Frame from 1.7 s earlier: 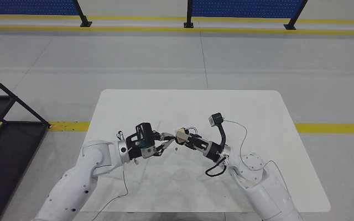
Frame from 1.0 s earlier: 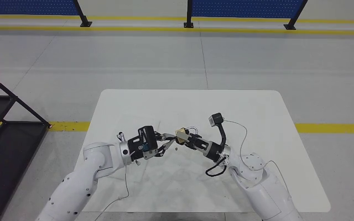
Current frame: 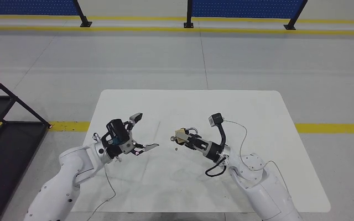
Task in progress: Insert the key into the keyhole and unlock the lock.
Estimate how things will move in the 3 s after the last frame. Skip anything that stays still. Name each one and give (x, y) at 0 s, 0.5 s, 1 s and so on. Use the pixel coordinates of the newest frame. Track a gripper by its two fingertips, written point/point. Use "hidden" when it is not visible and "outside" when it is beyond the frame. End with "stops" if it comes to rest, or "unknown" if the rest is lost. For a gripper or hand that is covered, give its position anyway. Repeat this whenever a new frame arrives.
brass padlock: (183, 135) (185, 134) (175, 146) (176, 148) (177, 149) hidden (174, 153)
small silver key: (174, 138) (176, 136) (169, 150) (171, 151) (170, 152) (169, 152) (168, 152)
left gripper: (159, 145)/(142, 113) (150, 143)/(132, 112) stops
right gripper: (176, 133)/(179, 136) (178, 131)/(180, 135) (168, 146)/(173, 146) (170, 147)/(176, 146) (168, 147)/(179, 145) (164, 147)/(184, 144) (164, 144)/(189, 141)

